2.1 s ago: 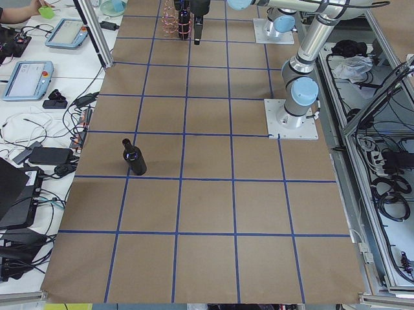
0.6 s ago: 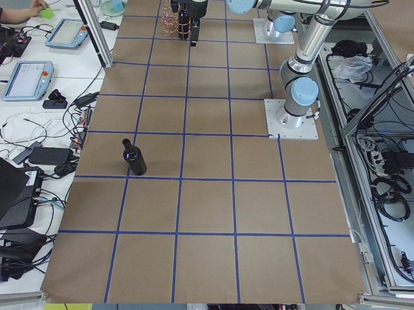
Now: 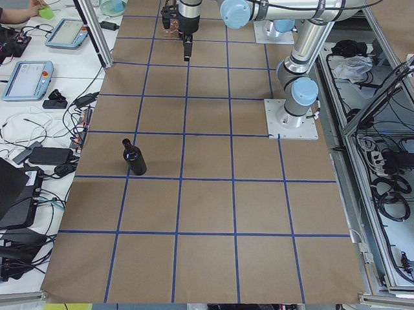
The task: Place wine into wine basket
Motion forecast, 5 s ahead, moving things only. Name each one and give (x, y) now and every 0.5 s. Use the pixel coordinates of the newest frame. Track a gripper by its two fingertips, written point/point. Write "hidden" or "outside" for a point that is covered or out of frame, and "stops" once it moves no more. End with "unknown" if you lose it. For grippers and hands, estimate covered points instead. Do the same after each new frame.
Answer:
robot's left gripper: (186, 63)/(185, 48) (165, 86)/(163, 69) (148, 117)/(148, 98) (141, 140)/(143, 121) (133, 153)/(136, 133) (127, 154)/(130, 135) (125, 154)/(128, 136) (125, 154)/(128, 138) (126, 154)/(128, 139) (126, 154)/(128, 140) (128, 151)/(129, 144)

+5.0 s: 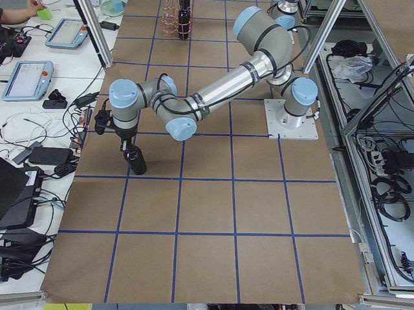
dark wine bottle: (134, 158) (134, 143) (145, 116) (158, 88) (169, 71) (177, 73) (185, 75) (191, 77) stops
robot's left gripper: (128, 151)/(129, 144) (127, 137)/(129, 131) (131, 95)/(132, 90) (150, 71)/(150, 66) (170, 57)/(169, 52) (181, 59)/(181, 54) (187, 62)/(187, 57) (188, 66)/(187, 61) stops

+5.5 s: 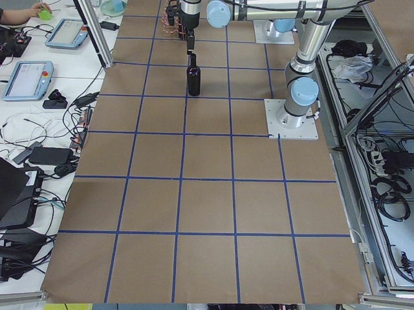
dark wine bottle: (193, 77) (193, 77) (193, 77) (193, 77) (193, 77) (193, 77) (194, 77) (194, 78) (195, 76) (199, 62) (203, 48)
robot's left gripper: (189, 55)/(187, 42) (181, 52)/(179, 38) (178, 68)/(177, 53) (180, 78)/(180, 62) (184, 80)/(183, 64) (185, 83)/(183, 67) (184, 84)/(182, 68) (183, 84)/(182, 68) (183, 84)/(182, 68) (185, 83)/(183, 67) (186, 75)/(183, 59)
robot's right gripper: outside outside outside (187, 24)/(192, 15) (188, 52)/(191, 41) (190, 61)/(190, 50) (192, 65)/(191, 55) (193, 66)/(192, 57) (193, 65)/(193, 61) (194, 59)/(194, 55) (196, 38)/(196, 34)

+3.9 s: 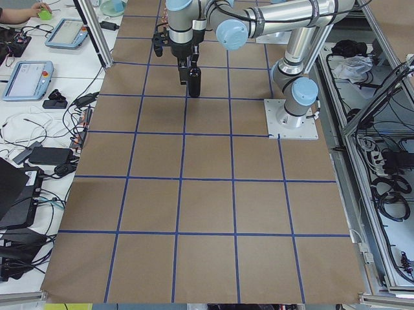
dark wine bottle: (194, 78) (198, 64) (202, 50) (205, 39) hidden hidden hidden hidden hidden hidden hidden
robot's left gripper: (184, 84)/(182, 68) (184, 84)/(183, 68) (186, 77)/(183, 62) (188, 58)/(186, 44) (191, 52)/(189, 39) stops
robot's right gripper: (193, 65)/(193, 60) (194, 61)/(193, 57) (196, 42)/(196, 39) (206, 21)/(206, 17) outside outside outside outside outside outside outside

